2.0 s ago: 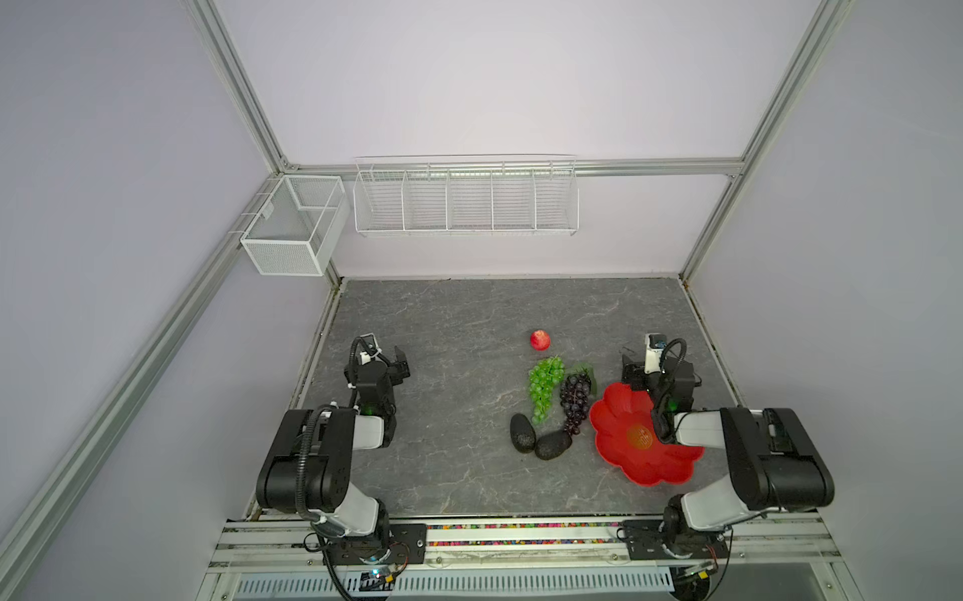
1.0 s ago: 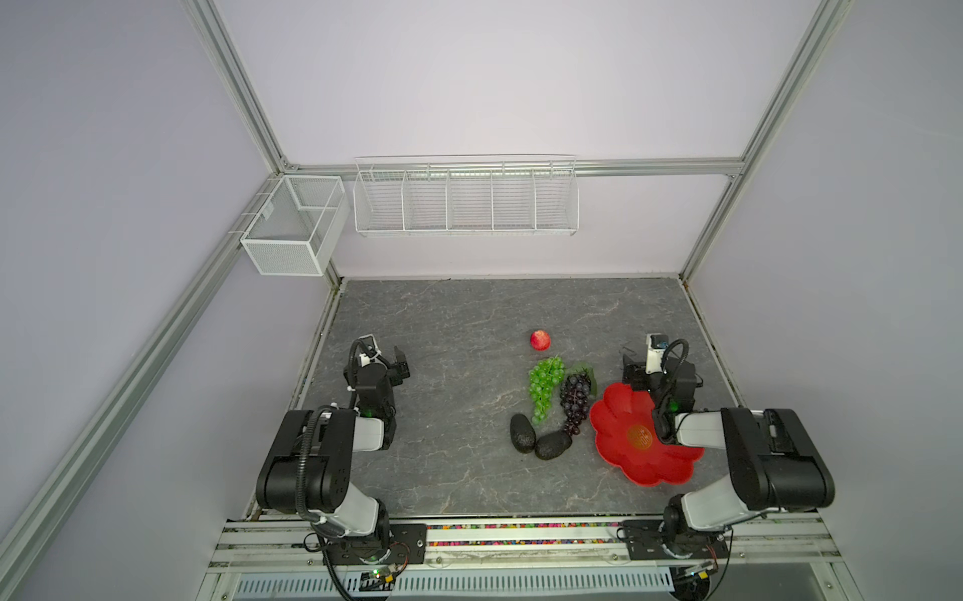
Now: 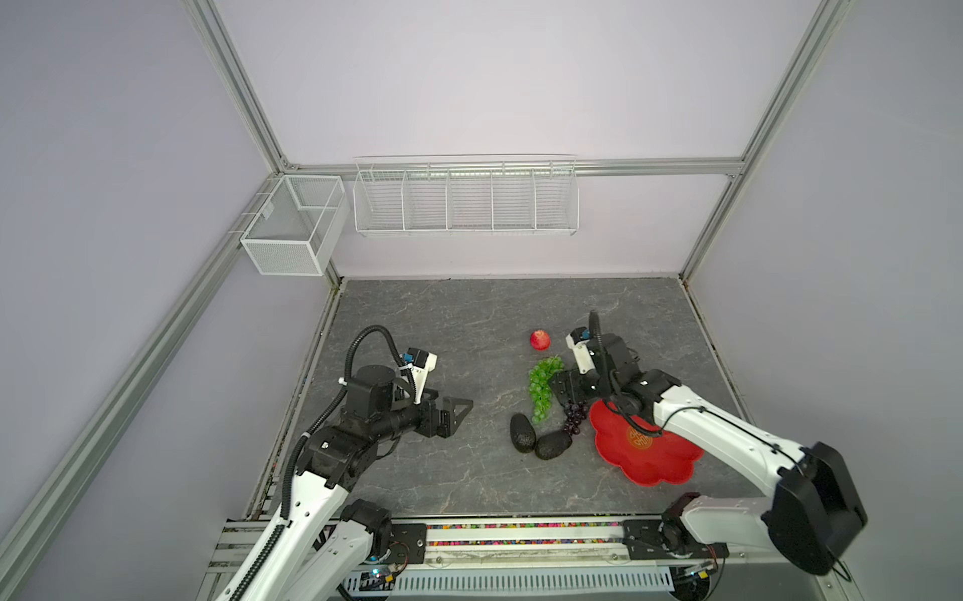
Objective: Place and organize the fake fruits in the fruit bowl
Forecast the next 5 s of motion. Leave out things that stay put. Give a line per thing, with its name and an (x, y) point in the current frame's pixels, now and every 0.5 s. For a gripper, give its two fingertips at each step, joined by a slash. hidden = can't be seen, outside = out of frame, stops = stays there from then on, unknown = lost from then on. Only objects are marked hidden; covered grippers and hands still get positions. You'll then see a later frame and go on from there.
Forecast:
green grape bunch: (545, 385) (545, 385) (545, 386) (546, 382) (549, 373) (553, 358) (609, 397) (629, 424) (622, 435) stops
left gripper: (438, 391)/(474, 401) (441, 393)/(476, 403) (442, 394)/(477, 404) (442, 394)/(477, 404) (442, 394)/(477, 405) (442, 395)/(476, 405) (450, 399)/(481, 413) (461, 411)/(491, 429) (465, 416)/(495, 436) (461, 413)/(492, 432) (454, 409)/(487, 427)
right gripper: (549, 380)/(591, 376) (530, 384)/(570, 378) (527, 391)/(558, 385) (533, 385)/(555, 380) (539, 375)/(558, 371) (547, 364)/(565, 359) (600, 395)/(619, 391) (621, 419)/(641, 415) (615, 424)/(645, 418) (587, 410)/(625, 404) (551, 391)/(593, 385)

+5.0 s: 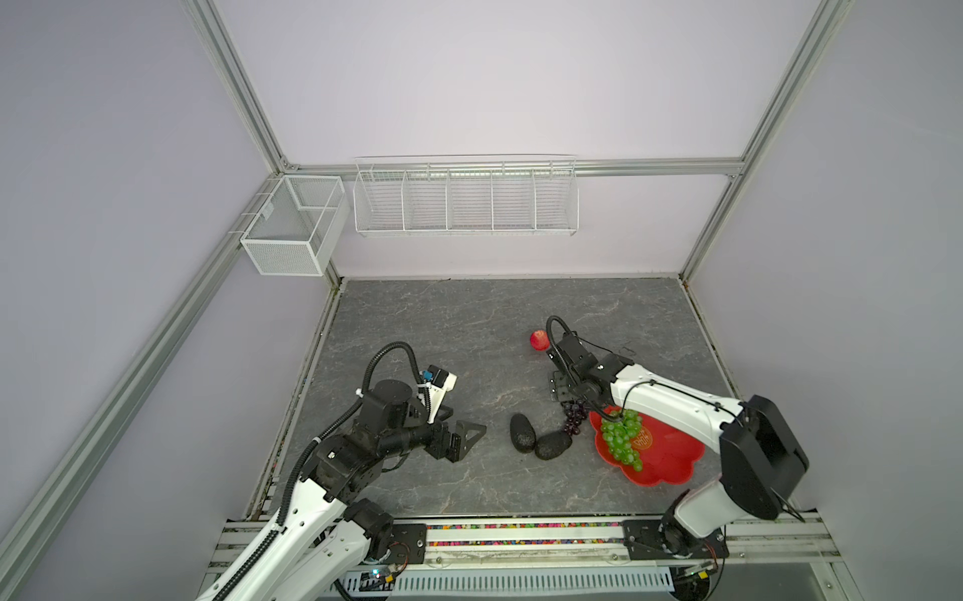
dark purple grape bunch: (576, 398) (576, 398) (575, 398) (576, 390) (620, 382) (659, 431) stops
left gripper: (454, 409)/(487, 427) (454, 409)/(487, 427) (457, 410)/(489, 428) (458, 410)/(489, 428) (459, 413)/(491, 433) (468, 421)/(498, 446) stops
right gripper: (551, 391)/(593, 385) (551, 395)/(591, 389) (557, 394)/(584, 388) (561, 381)/(584, 377) (606, 373)/(630, 370) (645, 421)/(668, 415) (644, 427)/(667, 421) (639, 428)/(671, 422) (626, 411)/(671, 408) (573, 449)/(590, 416) (563, 472)/(571, 432)

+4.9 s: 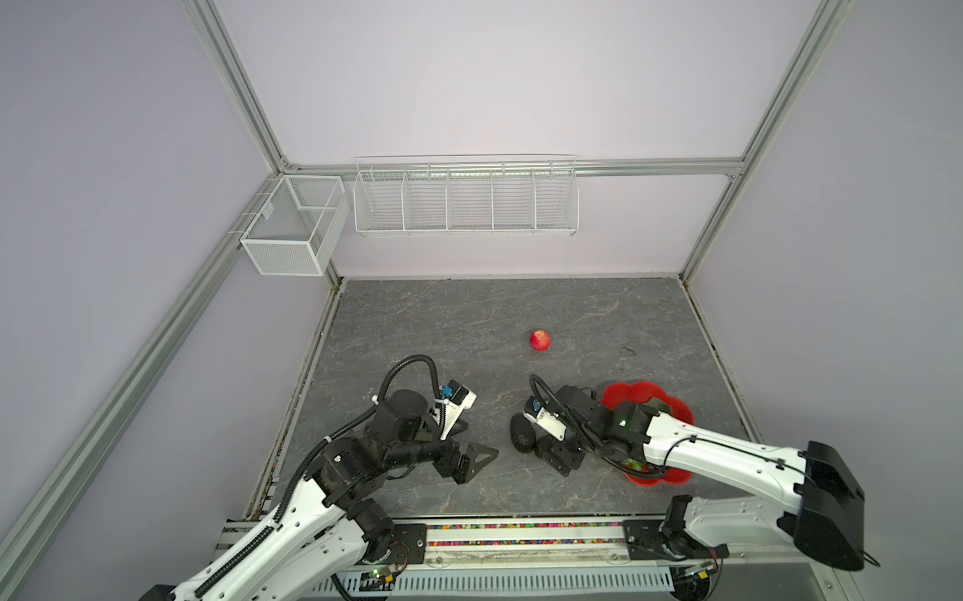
dark avocado: (552, 445) (552, 445) (552, 445) (550, 445) (571, 423) (609, 406) (627, 401) (627, 400) (627, 400) hidden hidden
right gripper: (561, 472)/(572, 431) (570, 475)/(569, 433) (560, 470)/(556, 430) (553, 459)/(549, 432) (571, 436)/(572, 410) (604, 417)/(615, 394) (620, 412)/(635, 389) (615, 409)/(638, 383) (596, 395)/(629, 367) (549, 439)/(554, 397) (525, 442)/(516, 409)

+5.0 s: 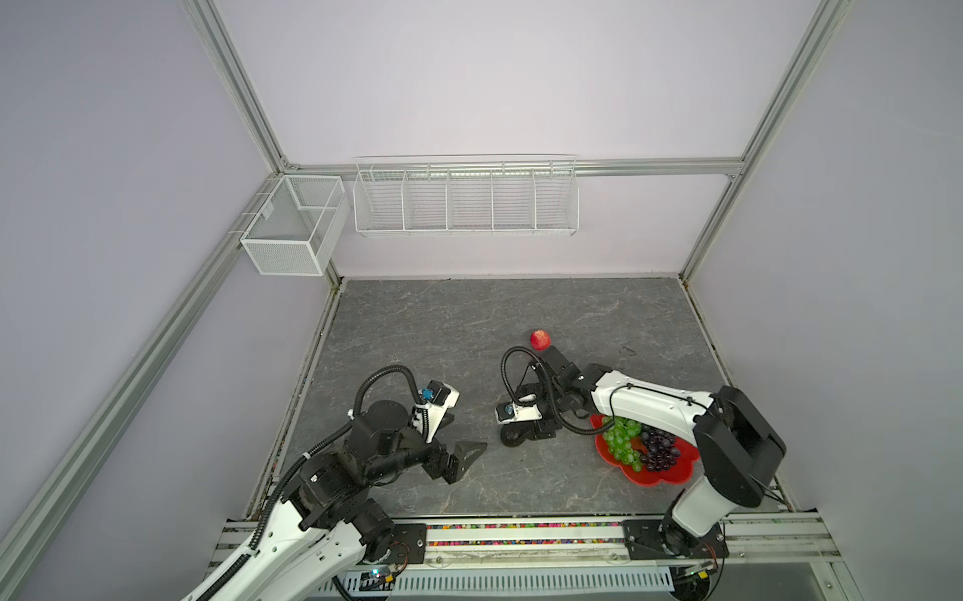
dark avocado: (515, 430) (515, 432) (550, 407) (605, 404) (633, 418) stops
red apple: (540, 340) (540, 340) (540, 340) (540, 340) (540, 340) (540, 340) (540, 340) hidden hidden hidden (600, 386)
right gripper: (525, 442)/(516, 409) (523, 443)/(512, 419) (554, 419)/(548, 395) (601, 415)/(610, 393) (624, 428)/(644, 407) (599, 409)/(621, 383) (562, 377)/(578, 347) (534, 354)/(550, 327) (534, 352)/(547, 330) (545, 362)/(558, 342) (577, 384)/(595, 369)

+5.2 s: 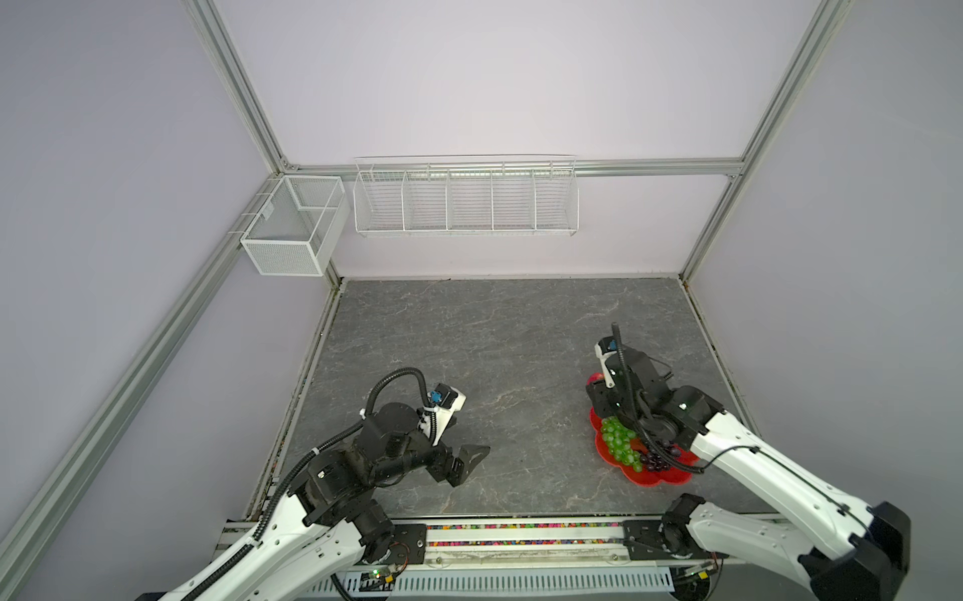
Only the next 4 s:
red apple: (600, 386) hidden hidden (645, 467) stops
left gripper: (457, 419)/(491, 446) (456, 419)/(489, 448) (456, 420)/(489, 449) (453, 416)/(487, 442) (411, 368)/(455, 365) (332, 389)/(360, 357) (349, 365)/(390, 352) stops
right gripper: (591, 394)/(612, 382) (628, 450)/(652, 446) (631, 461)/(661, 458) (627, 443)/(673, 441) (647, 356)/(692, 351) (630, 370)/(675, 369) (623, 358)/(668, 355) stops

